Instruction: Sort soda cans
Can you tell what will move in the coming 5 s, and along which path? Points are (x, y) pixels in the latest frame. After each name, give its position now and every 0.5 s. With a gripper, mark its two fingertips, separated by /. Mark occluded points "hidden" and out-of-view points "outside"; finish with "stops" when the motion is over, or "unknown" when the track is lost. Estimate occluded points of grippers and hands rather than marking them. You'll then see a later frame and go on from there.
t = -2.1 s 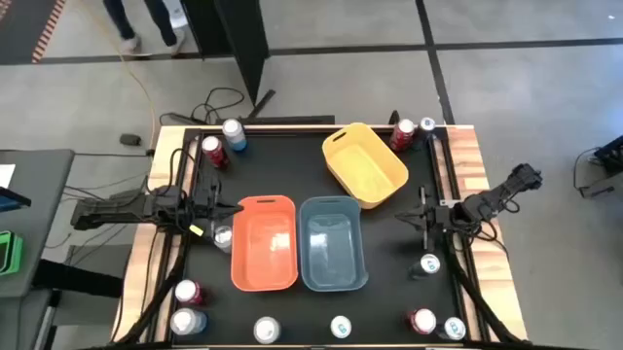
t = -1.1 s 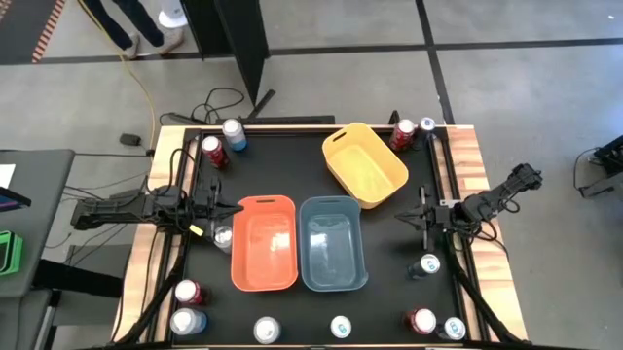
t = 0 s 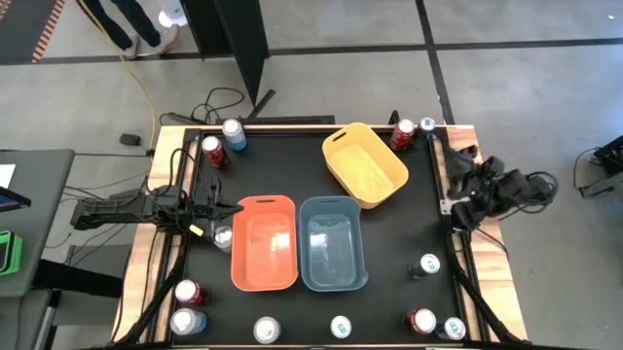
robot's left gripper: (244, 211)/(244, 211) (243, 207)/(243, 207) (237, 200)/(237, 200) (237, 193)/(237, 193) (237, 192)/(237, 192) stops
robot's right gripper: (444, 146)/(445, 144) (456, 133)/(457, 132) (448, 122)/(450, 120) (425, 142)/(427, 139) (402, 207)/(404, 192) (422, 252)/(426, 226) (434, 270)/(442, 245) (427, 274)/(436, 250) (425, 273)/(434, 250) (420, 277)/(428, 255) (414, 276)/(420, 259)

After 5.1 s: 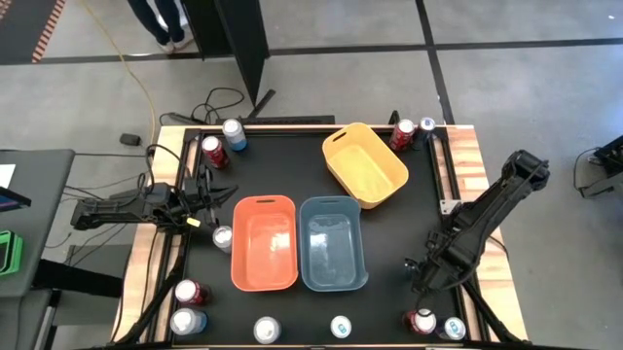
blue and silver can: (423, 266) (420, 263) (409, 247) (382, 223) (347, 207) (329, 207) (318, 208) (314, 211) stops
robot's right gripper: (415, 275)/(420, 260) (415, 275)/(420, 260) (410, 250)/(413, 235) (384, 226)/(385, 210) (349, 219)/(346, 202) (323, 221)/(319, 205) (318, 224)/(313, 210) (312, 225)/(309, 210) stops

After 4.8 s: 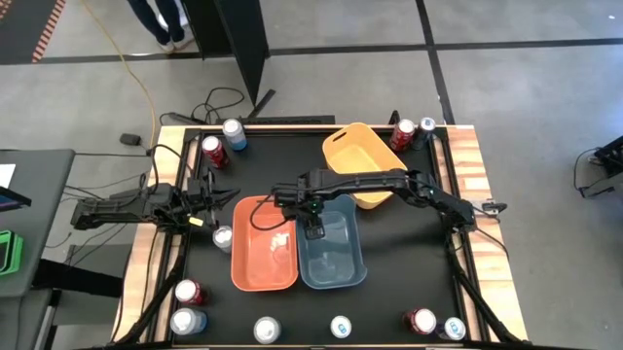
robot's right gripper: (309, 224)/(306, 208) (309, 225)/(307, 208) (309, 229)/(306, 205) (306, 226)/(303, 202) (307, 222)/(303, 197) (319, 206)/(319, 178) (345, 207)/(349, 182) (382, 196)/(397, 174) (408, 138)/(433, 134) (412, 120)/(436, 123) (409, 120)/(432, 126)

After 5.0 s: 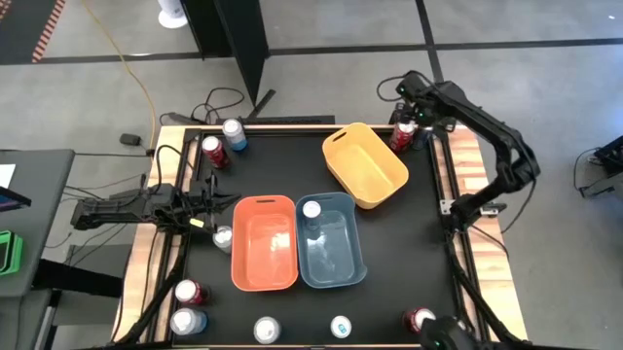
robot's right gripper: (409, 120)/(432, 126) (395, 120)/(417, 125) (393, 126)/(414, 130) (393, 125)/(413, 131) (392, 126)/(410, 132) (392, 129)/(410, 135) (391, 129)/(410, 134) (390, 126)/(412, 133) (389, 130)/(411, 136) stops

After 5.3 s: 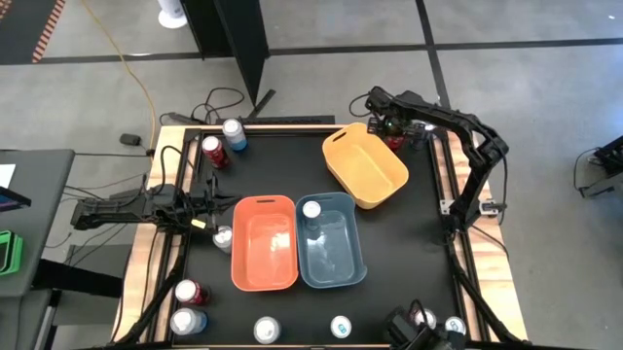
red soda can: (395, 136) (397, 135) (399, 129) (387, 123) (364, 132) (355, 134) (350, 134) (346, 137) (344, 143) (342, 149) (339, 152)
robot's right gripper: (387, 135)/(404, 137) (389, 135)/(407, 136) (394, 122)/(412, 125) (384, 115)/(403, 116) (360, 128)/(378, 126) (348, 124)/(366, 119) (340, 129)/(357, 121) (335, 138)/(351, 129) (332, 142)/(349, 135) (334, 147)/(351, 140) (332, 149)/(348, 142)

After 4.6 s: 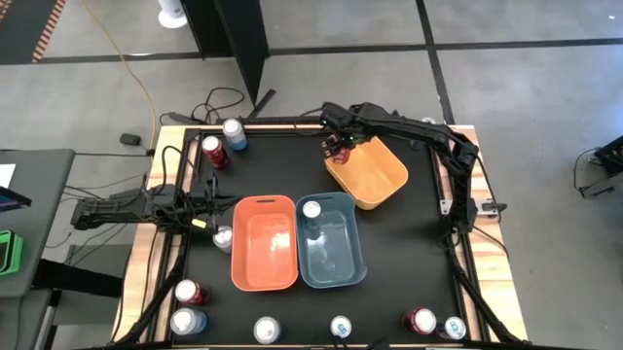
robot's right gripper: (334, 148)/(350, 141) (331, 151)/(347, 145) (325, 156)/(342, 149) (321, 158)/(340, 150) (320, 158)/(339, 149) (321, 157)/(341, 147) (317, 147)/(338, 136) (325, 132)/(346, 118) (367, 120)/(393, 108) (402, 148)/(430, 142) (411, 150)/(438, 153)

